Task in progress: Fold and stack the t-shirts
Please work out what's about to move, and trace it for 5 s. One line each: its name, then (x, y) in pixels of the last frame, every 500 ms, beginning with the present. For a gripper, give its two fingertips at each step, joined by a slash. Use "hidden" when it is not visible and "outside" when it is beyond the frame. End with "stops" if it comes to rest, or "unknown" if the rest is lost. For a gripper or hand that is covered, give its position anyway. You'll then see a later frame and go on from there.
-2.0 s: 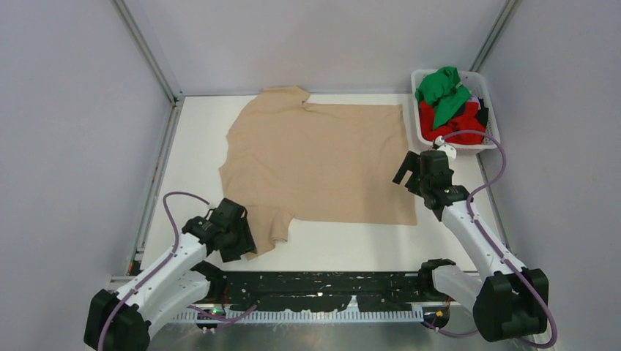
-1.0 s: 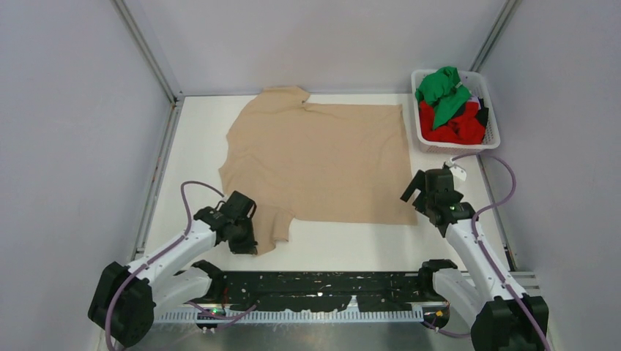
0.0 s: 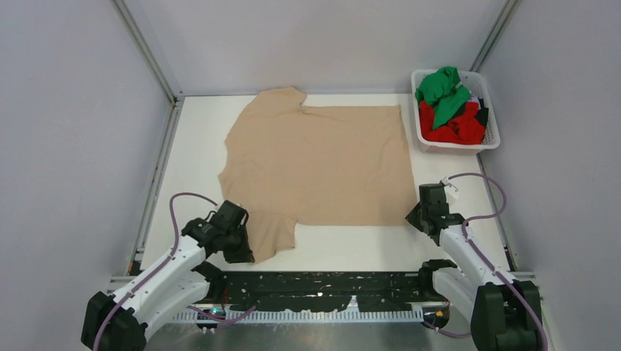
tan t-shirt: (313, 166) (313, 174) (317, 172) (317, 169) (314, 157) (313, 151) (313, 150) (313, 149) (313, 157) (315, 182) (318, 200)
robot's left gripper: (252, 260)/(252, 259) (252, 266)/(253, 266) (266, 256)/(266, 256) (268, 197)/(268, 197) (259, 150)/(259, 149) (255, 135)/(256, 135) (248, 126)/(265, 111) (243, 151)/(264, 134) (253, 174)/(272, 159) (252, 212)/(272, 197) (251, 240)/(272, 225)
robot's right gripper: (409, 217)/(412, 219) (410, 229)/(411, 229) (406, 225)/(407, 226) (403, 200)/(404, 200) (401, 171)/(402, 171) (403, 161)/(404, 162) (399, 155)/(407, 161) (382, 157)/(406, 168) (360, 168)/(383, 174) (368, 206)/(393, 212) (379, 229)/(406, 236)

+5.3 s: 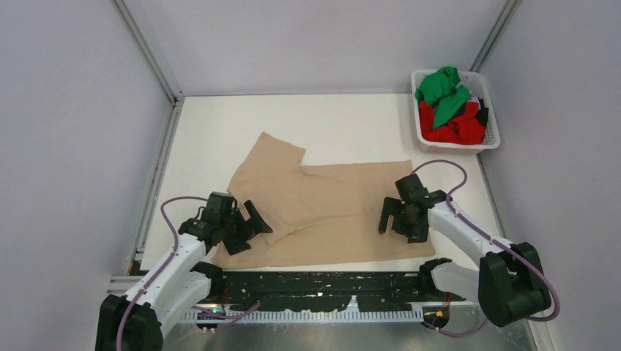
robot's left gripper: (249, 247)/(270, 230) (241, 197)/(266, 183) (253, 127)/(277, 116) (258, 136)/(278, 125) (260, 142)/(271, 138) (263, 140)/(263, 140) (269, 141)/(269, 141) (268, 149)/(268, 149) (265, 151)/(266, 151) (263, 164)/(264, 164) (261, 179)/(261, 179)
robot's right gripper: (381, 233)/(408, 240) (381, 198)/(407, 205) (385, 182)/(410, 192) (383, 182)/(405, 192) (383, 180)/(406, 191) (385, 179)/(408, 190) (394, 154)/(418, 164) (392, 156)/(409, 162) (397, 163)/(410, 167) (404, 167)/(405, 168) (407, 171)/(408, 172)

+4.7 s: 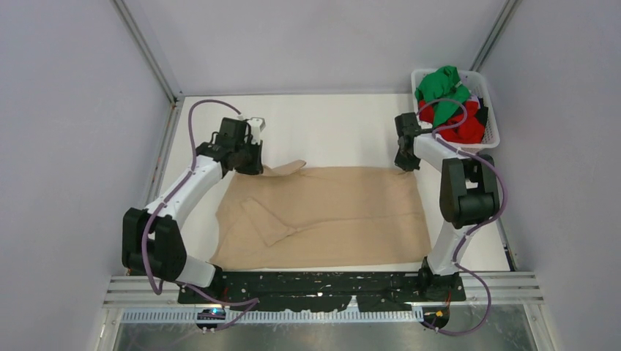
tan t-shirt: (321, 216) (325, 220) (327, 226) (323, 229) (323, 231) (323, 231) (327, 220) (321, 187) (320, 176) stops
robot's left gripper: (262, 170)/(262, 170) (255, 186)/(256, 186) (247, 201)/(247, 201) (241, 224)/(242, 223) (215, 257)/(245, 253) (251, 226)/(277, 217) (272, 201)/(291, 183) (311, 123)/(321, 103) (320, 112)/(326, 91) (285, 93)/(306, 81) (265, 256)/(287, 252)
robot's right gripper: (406, 169)/(407, 169) (407, 172)/(408, 172) (411, 177)/(412, 177) (414, 197)/(415, 197) (408, 215)/(433, 220) (376, 192)/(400, 198) (357, 208)/(380, 211) (317, 230)/(336, 223) (315, 213)/(335, 204) (344, 206)/(368, 201) (353, 256)/(370, 253)

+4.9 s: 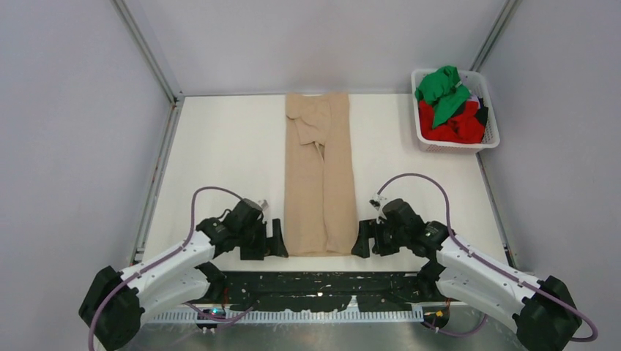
tan t-shirt: (320, 175) (320, 175) (320, 175) (319, 169) (319, 152) (319, 145) (319, 143) (319, 143) (319, 143) (319, 143) (316, 160)
robot's left gripper: (263, 256)/(287, 252) (280, 254)/(292, 252) (290, 253)/(291, 253) (297, 229)/(297, 229) (294, 177)/(294, 177) (292, 150)/(292, 150) (284, 154)/(300, 146) (276, 181)/(297, 172) (280, 195)/(295, 188) (292, 186)/(293, 186) (290, 201)/(291, 200)
robot's right gripper: (353, 254)/(371, 251) (351, 255)/(361, 253) (353, 252)/(354, 252) (346, 225)/(347, 224) (347, 171)/(348, 171) (344, 147)/(345, 147) (338, 141)/(351, 144) (343, 162)/(364, 166) (348, 184)/(361, 186) (350, 186)/(352, 187) (351, 198)/(352, 198)

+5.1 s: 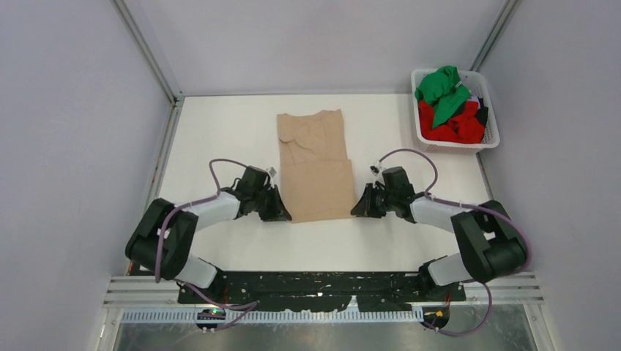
tan t-shirt: (315, 167) (314, 189) (313, 170) (314, 167) (313, 161) (313, 161) (314, 162) (317, 169) (317, 193) stops
robot's left gripper: (289, 218)/(289, 217) (282, 234)/(282, 234) (278, 175)/(278, 175) (282, 150)/(283, 150) (281, 142)/(298, 132) (284, 136)/(303, 124) (294, 134)/(311, 120) (292, 153)/(310, 138) (281, 163)/(303, 152) (291, 211)/(314, 204) (283, 213)/(307, 206)
robot's right gripper: (353, 213)/(353, 213) (354, 230)/(355, 230) (352, 171)/(352, 171) (350, 149)/(350, 149) (345, 139)/(350, 141) (342, 136)/(360, 144) (324, 137)/(341, 144) (324, 145)/(340, 154) (327, 163)/(345, 171) (329, 204)/(347, 209) (334, 200)/(352, 206)

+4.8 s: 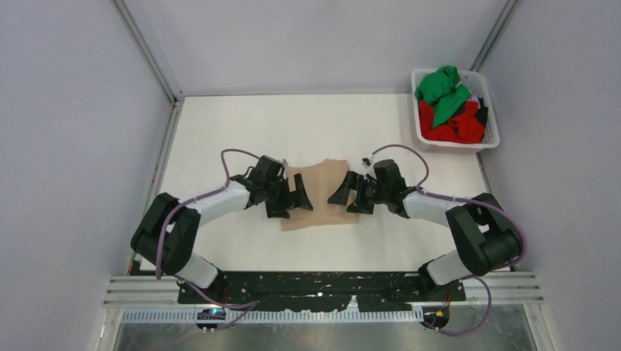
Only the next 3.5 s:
tan t-shirt: (319, 196) (318, 196) (307, 185) (268, 155) (232, 131) (219, 127) (205, 128) (192, 132)
robot's left gripper: (288, 215)/(311, 207) (268, 197)/(292, 191) (287, 188)/(288, 188) (242, 138)/(243, 138) (204, 117)/(205, 117) (179, 112)/(181, 112) (166, 98)/(193, 95) (228, 146)/(257, 140)
robot's right gripper: (330, 202)/(347, 208) (347, 186)/(368, 189) (360, 186)/(383, 191) (382, 181)/(408, 188) (391, 182)/(417, 190) (392, 183)/(419, 191) (390, 181)/(416, 189) (394, 175)/(420, 183)

